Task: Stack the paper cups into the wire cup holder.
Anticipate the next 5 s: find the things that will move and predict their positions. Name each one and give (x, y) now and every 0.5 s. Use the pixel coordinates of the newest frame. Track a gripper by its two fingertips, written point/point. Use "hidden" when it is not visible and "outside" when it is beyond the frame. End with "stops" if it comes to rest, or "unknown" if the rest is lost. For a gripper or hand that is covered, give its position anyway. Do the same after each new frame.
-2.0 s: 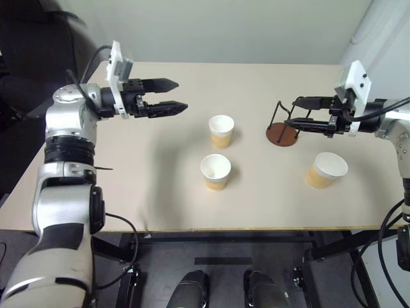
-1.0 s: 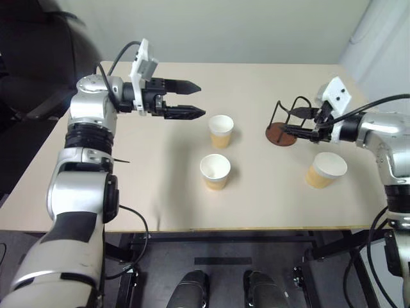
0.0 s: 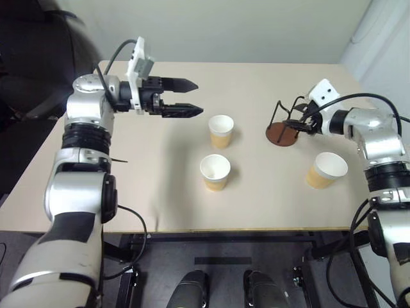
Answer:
wire cup holder with brown base: (286, 124) (286, 124) (286, 124) (274, 135) (258, 148) (251, 155) (252, 156) stops
left gripper: (199, 87)/(204, 110) (197, 87)/(202, 110) (195, 88)/(201, 110) (199, 88)/(204, 111) (199, 88)/(204, 111) (198, 94)/(202, 117) (196, 107)/(197, 131) (199, 122)/(196, 148) (202, 133)/(197, 158) (203, 129)/(199, 154) (201, 104)/(202, 132)
right gripper: (292, 108)/(282, 122) (286, 107)/(275, 121) (284, 114)/(278, 122) (275, 133)/(272, 137) (260, 147)/(257, 151) (252, 154)/(250, 158) (253, 154)/(251, 158) (254, 155)/(251, 159) (255, 153)/(252, 161) (261, 144)/(257, 165) (285, 122)/(276, 143)

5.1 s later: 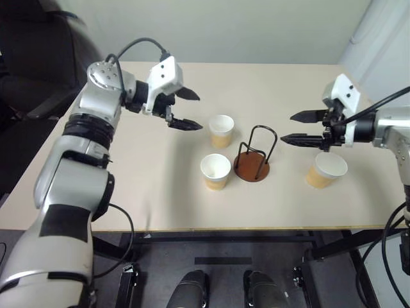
white and yellow paper cup: (221, 131) (222, 131) (222, 131) (222, 131) (218, 132) (216, 129) (227, 110) (246, 112) (262, 119) (263, 132) (261, 155)
left gripper: (201, 99)/(203, 128) (199, 116)/(193, 143) (205, 115)/(202, 142) (210, 120)/(207, 146) (216, 128)/(212, 145) (216, 134)/(212, 139) (225, 114)/(222, 119) (243, 116)/(240, 121) (259, 123)/(255, 128) (261, 130)/(255, 138) (271, 119)/(260, 140)
right gripper: (290, 118)/(280, 138) (294, 113)/(284, 134) (297, 113)/(286, 134) (298, 117)/(287, 137) (301, 119)/(289, 140) (306, 123)/(295, 144) (320, 133)/(311, 156) (332, 135)/(324, 158) (339, 135)/(331, 158) stops

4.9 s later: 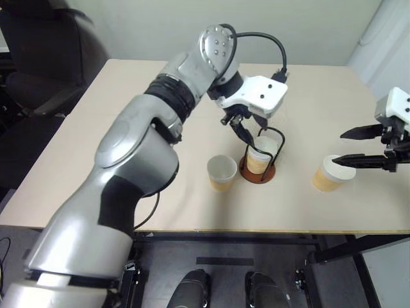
white and yellow paper cup: (334, 173) (332, 172) (334, 173) (332, 172) (329, 169) (317, 159) (287, 121) (269, 121) (266, 132) (258, 150) (258, 150)
left gripper: (266, 130)/(254, 147) (290, 76)/(282, 113) (240, 109)/(231, 140) (244, 111)/(234, 142) (241, 112)/(231, 142) (225, 119)/(215, 148) (222, 122)/(213, 152) (223, 123)/(213, 152) (223, 123)/(213, 152) (222, 123)/(213, 152) (227, 128)/(215, 155)
right gripper: (340, 137)/(331, 160) (337, 137)/(329, 161) (326, 151)/(322, 176) (330, 161)/(329, 185) (325, 167)/(322, 186) (320, 160)/(314, 172) (293, 124)/(286, 136) (277, 125)/(272, 137) (271, 136)/(269, 147) (263, 145)/(267, 159) (285, 125)/(285, 142)

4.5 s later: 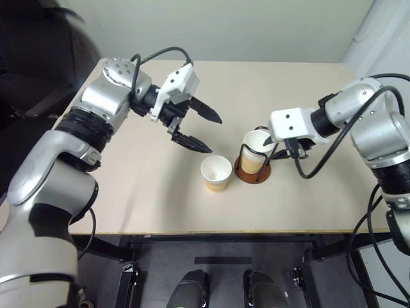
white and yellow paper cup: (217, 173) (217, 173) (218, 173) (219, 173) (219, 173) (214, 171) (208, 155) (221, 134) (239, 127) (258, 123) (259, 129)
left gripper: (222, 123)/(213, 152) (227, 128)/(215, 155) (231, 132)/(217, 157) (233, 142)/(218, 166) (231, 155)/(219, 173) (226, 158)/(222, 166) (218, 140)/(217, 146) (231, 116)/(230, 124) (250, 107)/(249, 116) (270, 103)/(268, 112) (272, 108)/(270, 118)
right gripper: (263, 145)/(267, 159) (285, 125)/(285, 142) (306, 105)/(303, 125) (315, 96)/(310, 117) (310, 97)/(305, 118) (314, 108)/(310, 128) (324, 117)/(321, 137) (338, 93)/(335, 114) (352, 92)/(348, 113) (369, 95)/(364, 116) (371, 95)/(365, 116)

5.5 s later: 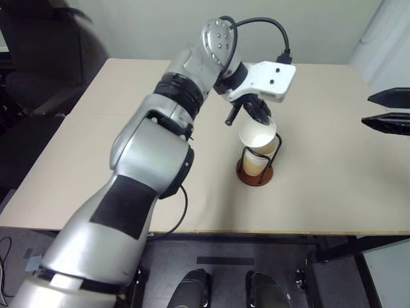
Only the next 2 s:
white and yellow paper cup: (259, 137) (260, 136) (260, 141) (261, 148) (259, 147)
left gripper: (272, 117)/(269, 125) (281, 110)/(269, 136) (289, 101)/(274, 131) (274, 90)/(265, 117) (230, 75)/(231, 98)
right gripper: (367, 99)/(361, 121) (365, 103)/(359, 124) (365, 106)/(359, 127) (359, 112)/(352, 132) (340, 126)/(332, 143)

